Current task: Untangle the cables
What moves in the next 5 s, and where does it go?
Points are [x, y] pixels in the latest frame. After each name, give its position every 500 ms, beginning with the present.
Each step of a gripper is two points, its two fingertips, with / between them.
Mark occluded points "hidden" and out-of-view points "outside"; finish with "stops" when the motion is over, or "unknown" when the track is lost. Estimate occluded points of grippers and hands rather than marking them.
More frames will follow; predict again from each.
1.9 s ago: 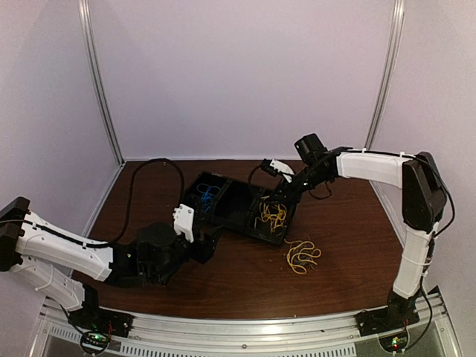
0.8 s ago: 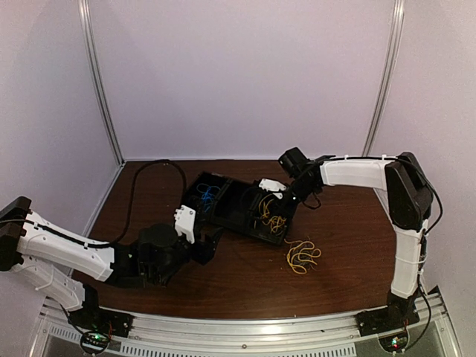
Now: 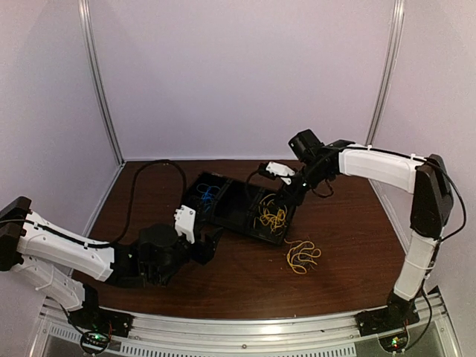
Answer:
yellow cable: [302, 256] [302, 256] [302, 256] [302, 256] [302, 256] [299, 242] [294, 218] [288, 196] [282, 190] [278, 187] [277, 173]
robot's left gripper: [206, 222]/[222, 230] [215, 222]/[233, 231] [221, 222]/[239, 232] [221, 222]/[238, 231] [221, 222]/[238, 231] [226, 221]/[243, 232] [269, 211]/[282, 229] [282, 209]/[292, 219] [270, 229]/[270, 229] [255, 222]/[255, 222] [248, 236]/[252, 240]
robot's right gripper: [275, 204]/[277, 199] [302, 216]/[303, 212] [309, 242]/[310, 238] [310, 252]/[311, 244] [307, 250]/[308, 245] [306, 225]/[306, 225] [298, 190]/[298, 190] [291, 165]/[291, 164] [290, 141]/[290, 141] [295, 136]/[295, 136] [296, 124]/[296, 124]

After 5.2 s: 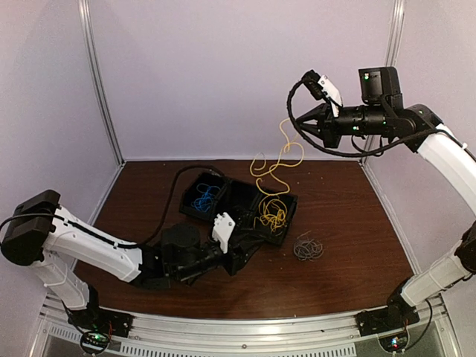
yellow cable: [277, 162] [287, 174] [275, 169] [276, 172] [277, 171] [276, 167] [265, 173] [266, 173] [273, 179] [280, 190] [279, 199]
robot's left gripper: [253, 231]/[263, 242] [277, 211]/[290, 226] [288, 202]/[302, 217] [279, 203]/[292, 216] [281, 193]/[287, 197] [269, 222]/[269, 222] [249, 245]/[249, 245] [264, 224]/[264, 225] [283, 204]/[283, 204] [279, 207]/[283, 208] [260, 209]/[272, 213]
robot's right gripper: [295, 124]/[295, 124] [292, 127]/[292, 127] [291, 131]/[291, 131] [291, 131]/[291, 131] [290, 132]/[290, 132] [295, 113]/[295, 113] [287, 114]/[287, 114] [285, 138]/[285, 138] [289, 152]/[289, 152] [285, 167]/[285, 167] [284, 175]/[284, 175]

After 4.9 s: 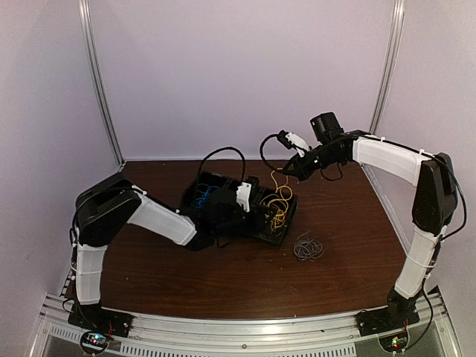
yellow cable: [280, 196] [274, 211] stops
thin gray cable: [308, 249] [308, 249] [308, 249] [308, 249] [308, 249] [308, 249] [308, 243] [305, 234] [286, 220] [280, 192] [290, 178]
thin gray cable: [308, 249] [308, 249] [308, 249] [308, 249] [308, 249] [308, 249] [308, 247] [305, 245] [287, 245] [273, 247] [268, 268]
robot's left gripper: [267, 209]/[276, 212] [235, 207]/[247, 213] [217, 204]/[230, 210] [213, 206]/[229, 213] [216, 204]/[233, 212] [229, 210]/[244, 218] [230, 210]/[245, 218] [238, 211]/[252, 223] [258, 205]/[273, 224] [294, 208]/[304, 219] [272, 254]/[278, 262]
robot's right gripper: [284, 172]/[284, 172] [274, 194]/[274, 194] [273, 206]/[273, 206] [276, 191]/[280, 186] [311, 200]/[314, 195] [321, 230]/[324, 222] [310, 233]/[311, 230] [310, 191]/[310, 191] [287, 165]/[286, 164] [294, 103]/[294, 103] [326, 59]/[326, 58]

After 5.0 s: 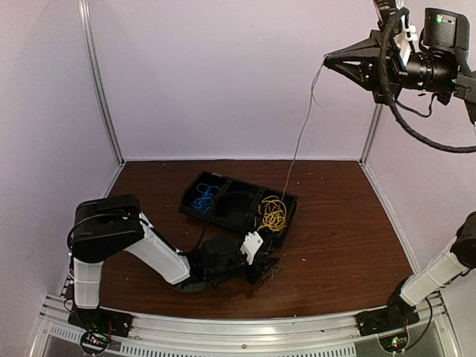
thin gray cable: [290, 178] [288, 160] [288, 148] [294, 162] [301, 177] [303, 178] [304, 176] [296, 181] [276, 183] [256, 185] [242, 181]
thin gray cable: [269, 268] [252, 267] [244, 266] [269, 259] [295, 252] [296, 251] [296, 251] [291, 249] [275, 243] [259, 237] [251, 235]
robot's left gripper: [273, 253]/[279, 260] [259, 260]/[268, 271] [228, 260]/[239, 270] [196, 264]/[208, 274] [215, 243]/[229, 256] [270, 207]/[288, 227] [283, 206]/[295, 222] [275, 191]/[275, 191] [240, 146]/[240, 146] [237, 140]/[237, 141] [226, 123]/[226, 123]
robot's right gripper: [325, 60]/[325, 60] [339, 22]/[339, 22] outside outside [327, 75]/[327, 75] [324, 81]/[324, 81] [327, 77]/[327, 77] [320, 124]/[321, 119] [294, 219]/[294, 205] [267, 229]/[264, 212] [260, 237]/[258, 232]

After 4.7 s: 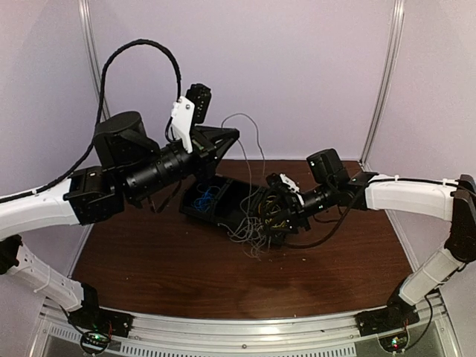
thin gray cable: [246, 186] [238, 176] [229, 166] [220, 156] [158, 132] [145, 89] [149, 80] [168, 135] [187, 189] [183, 191] [176, 186]
thin gray cable: [251, 234] [251, 235] [251, 236] [251, 236] [208, 237] [240, 194] [266, 173] [270, 208] [273, 243] [270, 245] [268, 247]
robot's left gripper: [238, 133]/[238, 133] [215, 114]/[216, 114] [226, 119]/[226, 119] [200, 96]/[200, 96] [110, 8]/[110, 8] outside outside outside [160, 136]/[160, 136] [150, 138]/[150, 138] [137, 134]/[137, 134]
robot's right gripper: [264, 230]/[261, 219] [259, 238]/[255, 226] [243, 234]/[243, 232] [253, 241]/[253, 238] [264, 257]/[264, 257] [293, 255]/[293, 254] [341, 231]/[341, 231] [348, 218]/[348, 218] [356, 221]/[359, 214] [321, 230]/[319, 217] [286, 257]/[282, 246]

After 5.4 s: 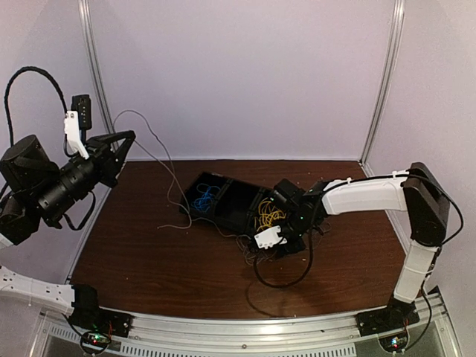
thin gray cable: [172, 184] [159, 177] [69, 138] [112, 148] [197, 142] [213, 136] [216, 143] [222, 129] [228, 118] [235, 165] [238, 181]
thin gray cable: [268, 248] [271, 247] [318, 230] [325, 222] [320, 229] [321, 237] stops
robot's left gripper: [134, 134]/[134, 134] [119, 121]/[119, 121] [43, 54]/[43, 54] [88, 53]/[88, 53] [182, 65]/[183, 65] [193, 45]/[193, 45] [209, 70]/[209, 70] [211, 50]/[211, 50] [215, 53]/[216, 53] [231, 117]/[231, 117] [235, 141]/[235, 141]
robot's right gripper: [277, 258]/[272, 246] [286, 251]/[286, 251] [349, 222]/[349, 222] [343, 211]/[343, 211] [342, 220]/[342, 220] [338, 231]/[338, 231] [336, 232]/[336, 232] stops

